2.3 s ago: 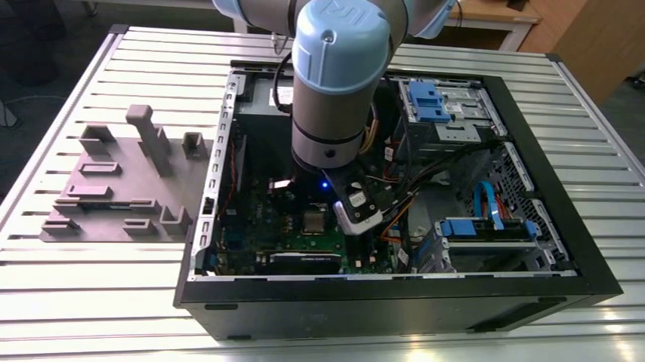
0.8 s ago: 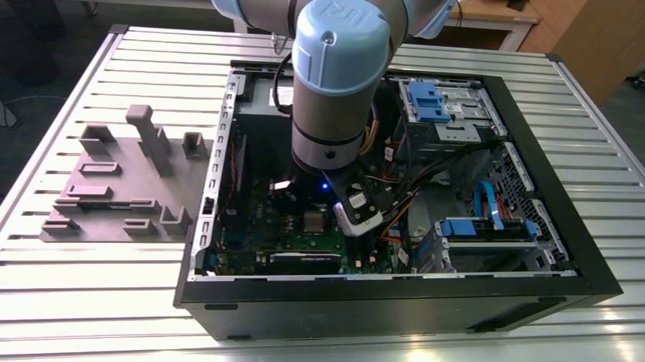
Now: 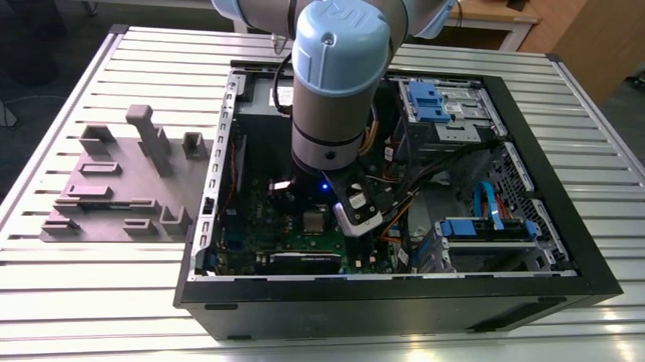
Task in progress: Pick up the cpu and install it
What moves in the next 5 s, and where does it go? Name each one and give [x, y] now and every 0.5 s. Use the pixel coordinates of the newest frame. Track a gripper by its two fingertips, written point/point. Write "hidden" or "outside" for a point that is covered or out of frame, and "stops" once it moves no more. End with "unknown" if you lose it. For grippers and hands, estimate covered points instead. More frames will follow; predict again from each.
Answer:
gripper: [332, 226]/[304, 227] [332, 225]/[304, 226] [332, 223]/[305, 224] [326, 222]/[311, 223] [319, 222]/[318, 222] [318, 222]/[318, 222] [319, 222]/[318, 222] [319, 222]/[318, 222] [322, 222]/[322, 222] [324, 221]/[324, 221] [324, 217]/[324, 217]

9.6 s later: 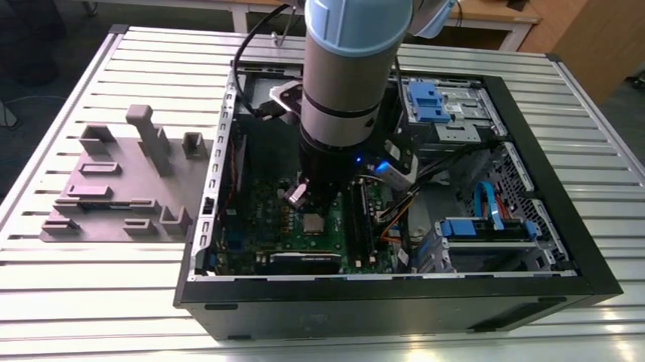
gripper: [324, 215]/[324, 215] [324, 215]/[324, 215] [324, 215]/[324, 215] [324, 213]/[324, 213] [327, 212]/[327, 212] [333, 206]/[333, 206] [336, 199]/[336, 199] [336, 198]/[336, 198] [337, 196]/[337, 196] [338, 187]/[338, 187] [339, 182]/[339, 182]

